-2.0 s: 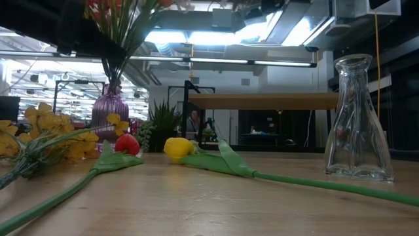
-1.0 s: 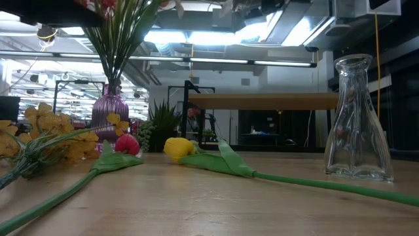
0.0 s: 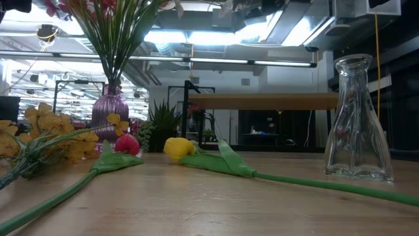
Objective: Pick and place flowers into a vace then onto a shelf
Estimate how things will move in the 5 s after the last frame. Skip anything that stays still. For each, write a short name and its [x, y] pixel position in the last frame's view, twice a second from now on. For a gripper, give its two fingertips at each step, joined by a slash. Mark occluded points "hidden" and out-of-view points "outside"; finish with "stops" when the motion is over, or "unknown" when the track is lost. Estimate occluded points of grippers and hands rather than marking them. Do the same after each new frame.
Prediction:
yellow flower bunch: [47, 144] [47, 144] [47, 144] [47, 144] [47, 144] [47, 144] [47, 144] [47, 144] [47, 144] [31, 157] [39, 142]
red tulip: [93, 172] [93, 172] [93, 172] [93, 172] [93, 172] [93, 172] [93, 172] [93, 172] [93, 172] [153, 183] [174, 179]
robot's left gripper: outside [12, 24]/[12, 23] outside outside outside outside outside outside outside outside outside
robot's right gripper: outside outside outside outside [2, 3]/[2, 4] outside/[17, 32] outside/[30, 109] outside/[38, 157] outside/[35, 178] [27, 194]/[33, 193] [74, 152]/[74, 152]

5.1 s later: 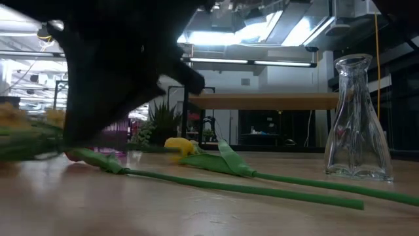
yellow flower bunch: [43, 136] [56, 117] [86, 71] [91, 56] [70, 41] [110, 42] [175, 22] [259, 8] hidden hidden hidden
robot's right gripper: [72, 137]/[72, 137] [102, 97]/[102, 97] [169, 21]/[169, 21] [204, 4]/[204, 4] outside [153, 17]/[153, 17] outside outside outside outside outside

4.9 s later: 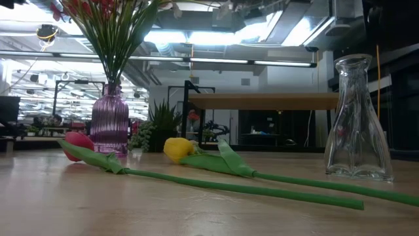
red tulip: [172, 177] [172, 177] [172, 177] [172, 177] [172, 177] [172, 177] [172, 177] [165, 172] [151, 162] stops

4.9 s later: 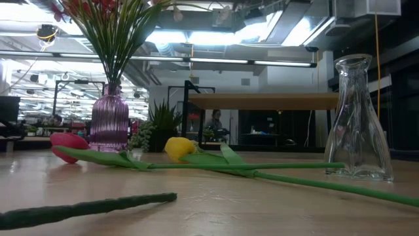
yellow flower bunch: [59, 212] [59, 212] [59, 212] [59, 212] [59, 213] [66, 216] [84, 203] [93, 83] hidden [108, 36] [141, 24]
robot's left gripper: outside outside outside outside outside outside outside outside outside [129, 10]/[128, 10] outside

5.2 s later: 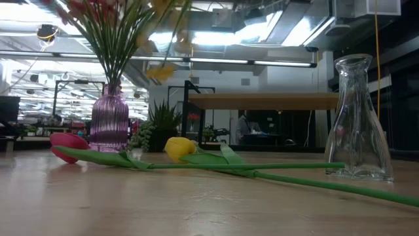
yellow flower bunch: [164, 16] [174, 13] [185, 10] [189, 7] [185, 6] [199, 3] [240, 1] [299, 1] [295, 2] [275, 3] [296, 3]

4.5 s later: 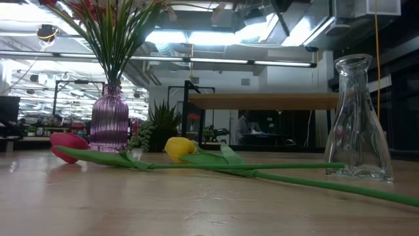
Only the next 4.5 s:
yellow flower bunch: [275, 3] [296, 3] [316, 2] [337, 2] [340, 3] [342, 5] [345, 12] [344, 23] [341, 31] [344, 36]
robot's right gripper: outside outside outside outside outside outside [342, 5]/[341, 7] [343, 32]/[343, 33] [346, 43]/[343, 46] [356, 31]/[345, 41]

